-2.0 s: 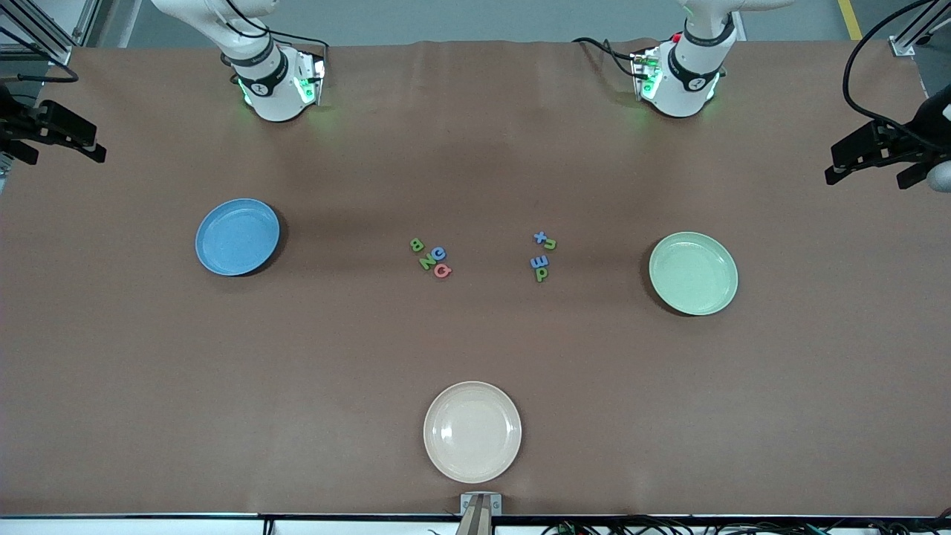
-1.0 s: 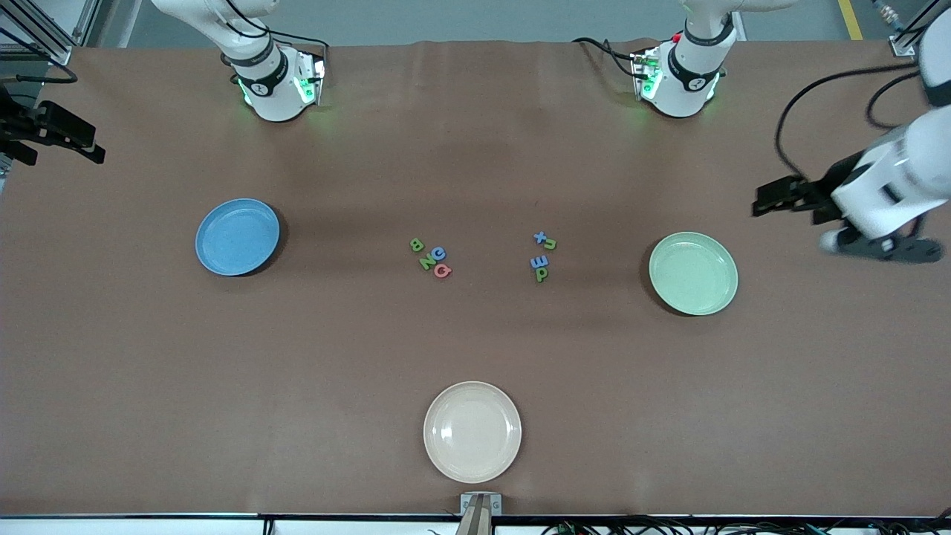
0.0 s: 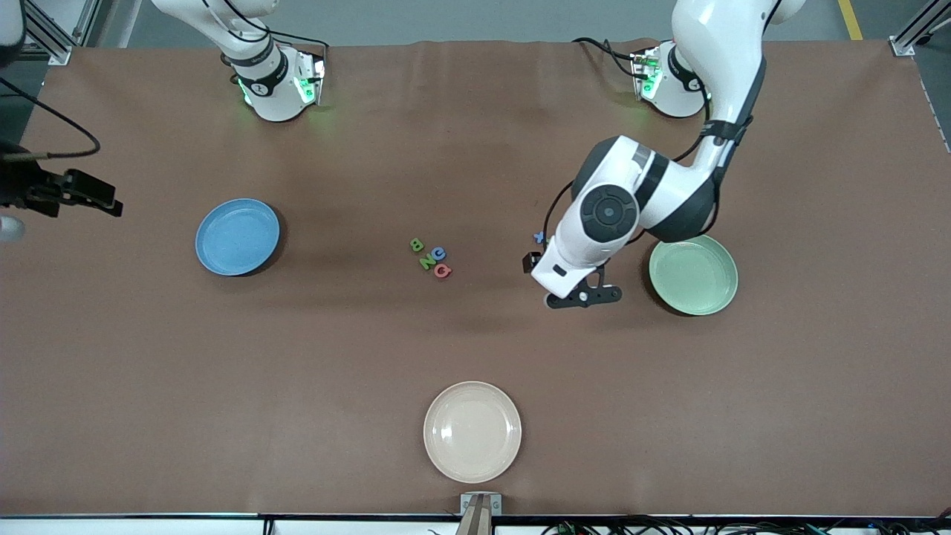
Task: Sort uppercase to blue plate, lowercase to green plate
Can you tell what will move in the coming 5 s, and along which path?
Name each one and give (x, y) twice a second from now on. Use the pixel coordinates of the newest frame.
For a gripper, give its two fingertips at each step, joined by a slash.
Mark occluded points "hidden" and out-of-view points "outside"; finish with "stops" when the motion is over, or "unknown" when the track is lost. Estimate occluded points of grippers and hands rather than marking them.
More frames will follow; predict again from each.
robot's left gripper: (538, 271)/(581, 265) (524, 261)/(560, 243) (524, 257)/(553, 240) (526, 251)/(552, 236) (528, 247)/(553, 233) (527, 244)/(549, 231) (529, 242)/(541, 235) (529, 242)/(538, 237) (541, 227)/(551, 222) (617, 220)/(629, 218) (656, 235)/(668, 234)
robot's right gripper: (62, 212)/(121, 211) (121, 230)/(172, 226) (234, 251)/(283, 242) (317, 261)/(362, 247) (350, 257)/(391, 242) (369, 253)/(406, 240) (385, 250)/(417, 238) (390, 254)/(419, 242) (396, 249)/(424, 237) (401, 247)/(429, 234) (405, 250)/(430, 237)

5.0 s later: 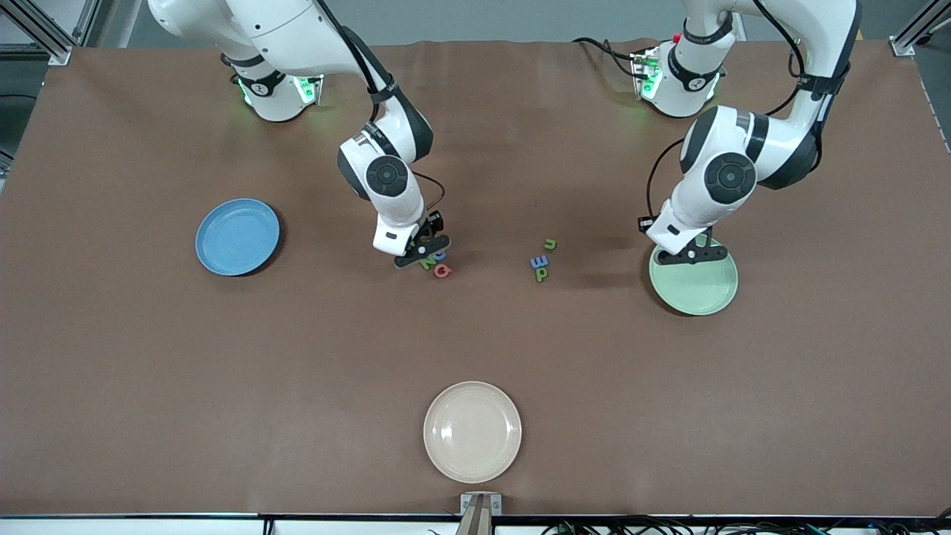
robot's left gripper: (655, 234)/(666, 233) (673, 249)/(685, 249) (677, 253)/(688, 254) (659, 254)/(693, 256) (602, 247)/(642, 250) (541, 237)/(579, 239) (534, 239)/(570, 243) (537, 243)/(560, 246) (536, 242)/(556, 244) (540, 243)/(550, 244) (566, 247)/(577, 249)
robot's right gripper: (405, 250)/(430, 237) (409, 249)/(422, 243) (385, 255)/(394, 250) (287, 267)/(297, 260) (226, 251)/(237, 245) (203, 245)/(237, 229) (249, 233)/(291, 231) (311, 240)/(353, 247) (343, 254)/(385, 261) (342, 261)/(385, 266) (337, 263)/(376, 274)

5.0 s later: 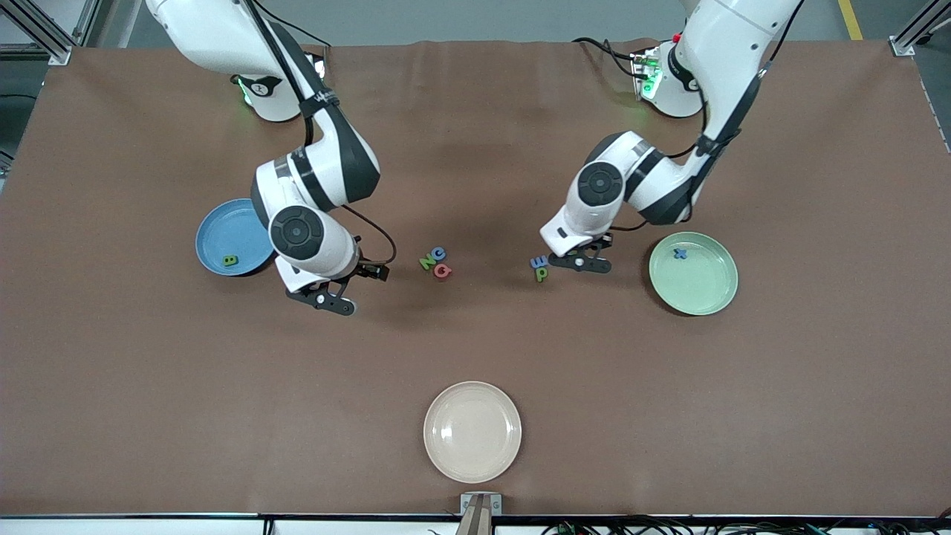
green letter N: (426, 263) (426, 263) hidden hidden hidden hidden hidden hidden hidden (245, 251) (245, 251)
robot's left gripper: (570, 248)/(581, 249) (636, 249)/(648, 252) (691, 251)/(702, 255) (701, 253)/(712, 256) (683, 250)/(715, 263) (624, 255)/(664, 263) (545, 261)/(582, 253) (525, 266)/(559, 252) (522, 263)/(555, 250) (524, 266)/(550, 256) (527, 267)/(544, 260)
robot's right gripper: (340, 261)/(377, 273) (384, 246)/(411, 268) (408, 249)/(427, 267) (410, 252)/(429, 270) (415, 256)/(430, 270) (417, 259)/(427, 267) (353, 257)/(366, 263) (253, 240)/(269, 242) (210, 230)/(229, 233) (204, 232)/(247, 237) (282, 231)/(323, 244)

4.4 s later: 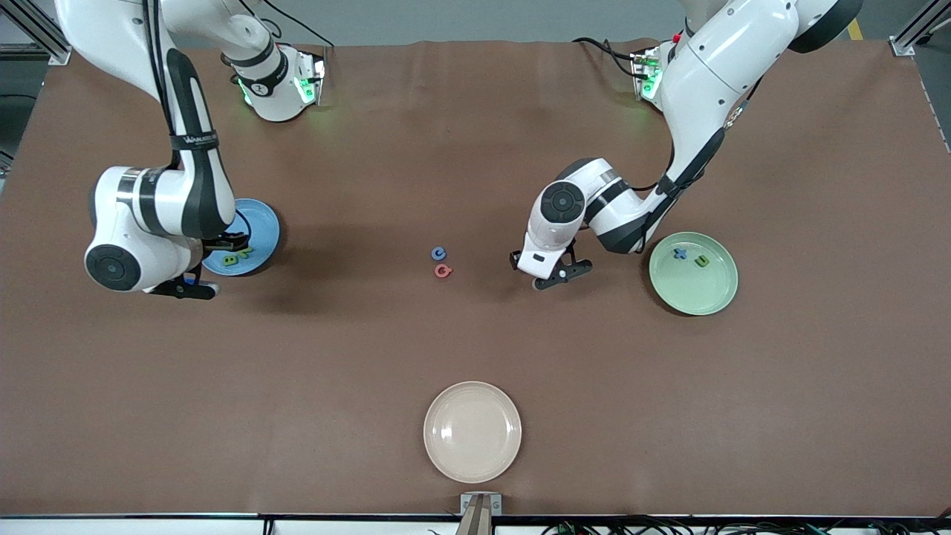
robot's left gripper: (523, 266)/(552, 255) (526, 267)/(545, 260) (529, 267)/(543, 262) (551, 263)/(566, 259) (617, 257)/(633, 256) (679, 266)/(695, 268) (694, 270)/(711, 273) (691, 275)/(707, 278) (673, 275)/(709, 282) (607, 272)/(648, 272) (548, 276)/(585, 269)
robot's right gripper: (198, 231)/(239, 236) (263, 233)/(305, 244) (347, 219)/(381, 239) (386, 225)/(410, 247) (408, 235)/(428, 256) (416, 241)/(435, 262) (426, 236)/(444, 257) (427, 234)/(445, 255) (426, 237)/(442, 256) (426, 243)/(439, 258) (430, 246)/(438, 256)

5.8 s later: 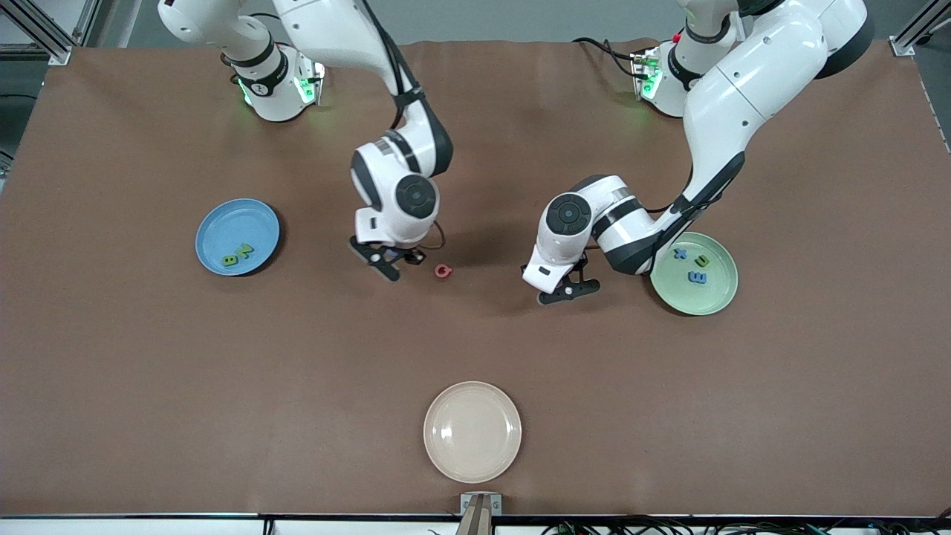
robot's left gripper: (538, 281)/(563, 275) (542, 280)/(555, 276) (549, 283)/(559, 280) (598, 284)/(610, 282) (666, 275)/(677, 274) (677, 270)/(689, 270) (670, 269)/(696, 270) (669, 275)/(708, 275) (679, 276)/(718, 276) (714, 262)/(753, 267) (750, 253)/(793, 257)
robot's right gripper: (388, 246)/(399, 255) (293, 243)/(306, 251) (230, 228)/(244, 235) (210, 221)/(240, 235) (240, 227)/(278, 244) (326, 239)/(360, 260) (387, 251)/(411, 279) (414, 258)/(432, 287) (426, 255)/(441, 281) (435, 253)/(447, 276) (437, 258)/(446, 273)

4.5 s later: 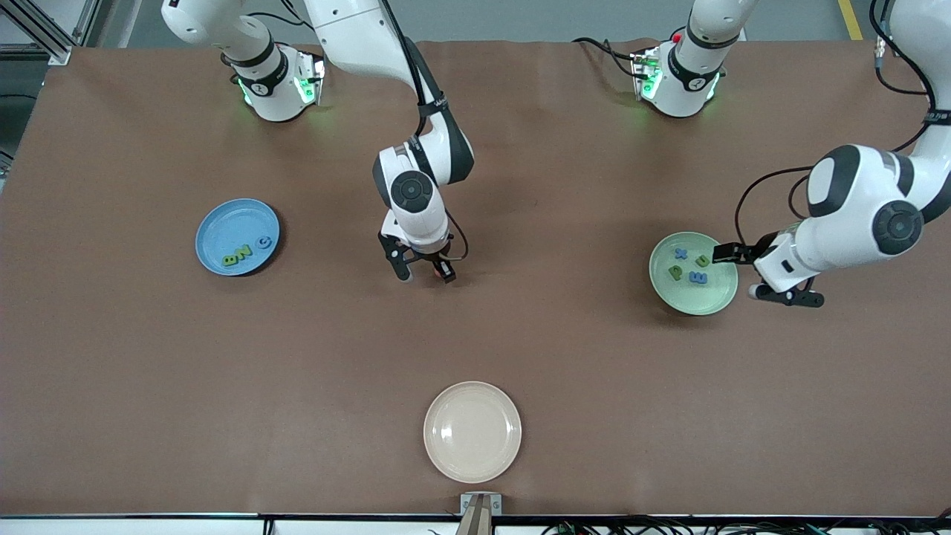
robot's left gripper: (716, 260)/(756, 266) (753, 251)/(797, 256) (792, 231)/(843, 232) (840, 223)/(900, 225) (856, 221)/(920, 222) (859, 218)/(924, 220) (862, 218)/(928, 219) (861, 218)/(929, 219) (861, 218)/(928, 219) (843, 219)/(910, 222) (838, 221)/(906, 224)
robot's right gripper: (435, 253)/(447, 276) (437, 259)/(445, 273) (437, 261)/(444, 273) (389, 254)/(399, 265) (302, 241)/(315, 250) (237, 220)/(252, 227) (216, 216)/(239, 225) (200, 216)/(239, 231) (201, 222)/(242, 237) (188, 225)/(231, 240) (167, 233)/(211, 248)

